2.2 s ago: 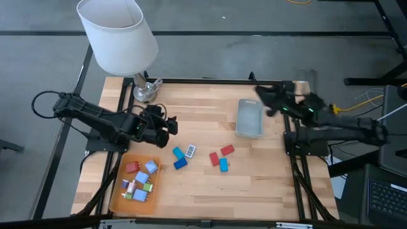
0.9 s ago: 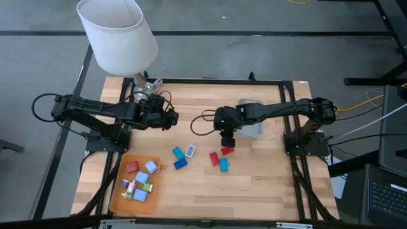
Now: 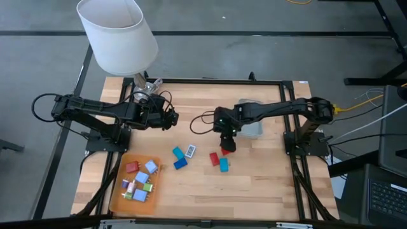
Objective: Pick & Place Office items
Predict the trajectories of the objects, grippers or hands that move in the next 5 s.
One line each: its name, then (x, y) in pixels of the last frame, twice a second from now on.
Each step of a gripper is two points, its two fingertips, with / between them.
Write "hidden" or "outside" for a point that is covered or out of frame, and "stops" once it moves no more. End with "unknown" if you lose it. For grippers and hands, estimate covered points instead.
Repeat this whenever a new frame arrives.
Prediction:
red toy brick: (227, 150) (227, 150) (227, 150) (224, 143) (216, 125) (207, 107) (230, 112) (243, 115) hidden hidden hidden
robot's right gripper: (220, 145)/(221, 138) (225, 156)/(222, 145) (227, 156)/(224, 146) (223, 151)/(222, 145) (195, 134)/(195, 128) (202, 110)/(202, 105) (232, 115)/(233, 110) (237, 117)/(240, 113) (243, 116)/(246, 112) (240, 119)/(247, 113) (222, 128)/(227, 124)

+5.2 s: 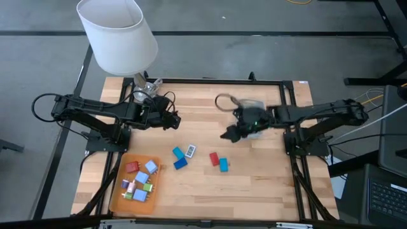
teal toy brick: (224, 165) (224, 165) (224, 165) (224, 165) (224, 165) hidden hidden hidden hidden (200, 148) (233, 126)
robot's left gripper: (166, 104)/(177, 111) (175, 108)/(183, 118) (177, 113)/(184, 124) (182, 114)/(187, 126) (184, 116)/(188, 129) (184, 116)/(188, 129) (184, 116)/(188, 129) (184, 117)/(188, 130) (184, 117)/(188, 130) (187, 118)/(189, 131) (190, 116)/(192, 129)
robot's right gripper: (221, 137)/(227, 134) (219, 164)/(228, 164) (222, 167)/(233, 166) (222, 168)/(233, 169) (221, 172)/(232, 173) (219, 170)/(229, 170) (220, 165)/(230, 165) (221, 169)/(229, 169) (219, 172)/(225, 171) (195, 155)/(201, 155) (239, 134)/(246, 133)

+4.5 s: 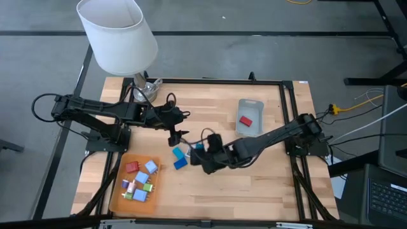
teal toy brick: (200, 148) (233, 126) (252, 113) hidden hidden hidden (254, 113) stops
robot's left gripper: (187, 118)/(189, 131) (190, 116)/(192, 129) (188, 108)/(193, 119) (187, 105)/(193, 115) (187, 104)/(193, 115) (188, 100)/(192, 111) (170, 81)/(173, 90) (133, 86)/(137, 95) (129, 91)/(133, 100) stops
robot's right gripper: (195, 155)/(201, 155) (239, 134)/(246, 133) (251, 121)/(257, 121) (252, 118)/(257, 118) (244, 111)/(254, 112) (216, 123)/(223, 125) (198, 136)/(206, 140) (200, 151)/(209, 155) (205, 159)/(214, 162) stops

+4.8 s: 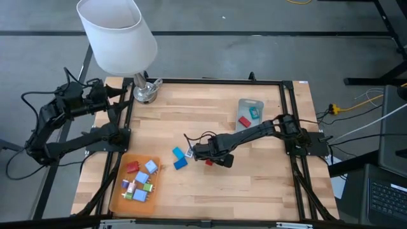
red toy brick: (211, 159) (210, 159) (209, 160) hidden (257, 100) (272, 110) (265, 117) (258, 124) (254, 128) stops
robot's left gripper: (128, 90)/(133, 100) (128, 92)/(133, 102) (128, 92)/(133, 101) (128, 91)/(133, 100) (128, 89)/(133, 98) (134, 87)/(141, 95) (143, 83)/(149, 90) (144, 83)/(151, 90) (161, 100)/(163, 110) (172, 131)/(167, 140) (182, 148)/(175, 156)
robot's right gripper: (205, 158)/(215, 161) (206, 160)/(216, 163) (204, 161)/(210, 163) (199, 126)/(204, 128) (249, 101)/(256, 103) (267, 112)/(273, 113) (254, 120)/(260, 122) (245, 116)/(256, 119) (228, 103)/(233, 104) (230, 96)/(234, 97) (231, 94)/(234, 94)

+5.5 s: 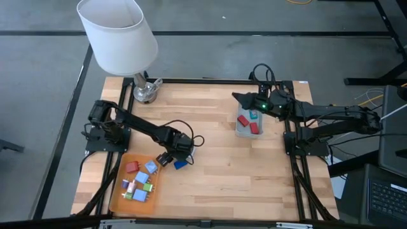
teal toy brick: hidden hidden hidden (221, 122) (244, 120) (252, 118) stops
robot's left gripper: (181, 152)/(174, 159) (177, 153)/(173, 158) (179, 149)/(176, 154) (224, 122)/(223, 128) (250, 118)/(249, 123) (255, 117)/(255, 122) (256, 111)/(256, 119) (244, 105)/(244, 115) (190, 101)/(194, 112) (180, 142)/(185, 153) (179, 153)/(185, 163)
robot's right gripper: (232, 93)/(235, 94) (232, 94)/(235, 94) (235, 88)/(238, 88) (255, 75)/(256, 74) (255, 76)/(256, 75) (255, 77)/(255, 76) (254, 78)/(254, 76) (254, 79)/(253, 78) (252, 83)/(251, 81) (250, 86)/(250, 83) (245, 92)/(245, 92)

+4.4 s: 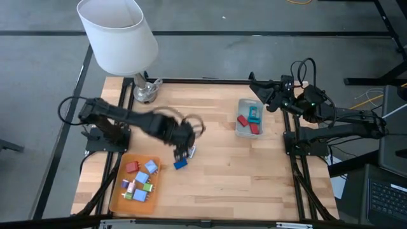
dark blue toy brick: (181, 163) (181, 163) (181, 163) hidden hidden hidden (212, 139) (223, 118) (223, 101) (232, 110) (243, 112)
pale blue toy brick: (190, 151) (190, 151) (190, 151) (191, 151) hidden hidden (191, 140) stops
robot's left gripper: (180, 133)/(185, 145) (178, 154)/(184, 164) (179, 156)/(185, 166) (179, 160)/(184, 170) (181, 162)/(184, 170) (186, 158)/(188, 163) (206, 147)/(209, 151) (224, 119)/(226, 123) (225, 100)/(226, 104) (230, 109)/(230, 114) (252, 108)/(252, 113)
robot's right gripper: (250, 85)/(250, 83) (246, 89)/(248, 88) (263, 132)/(257, 123) (266, 143)/(260, 133) (269, 139)/(263, 129) (280, 136)/(274, 127) (262, 148)/(259, 139) (257, 155)/(254, 147) stops

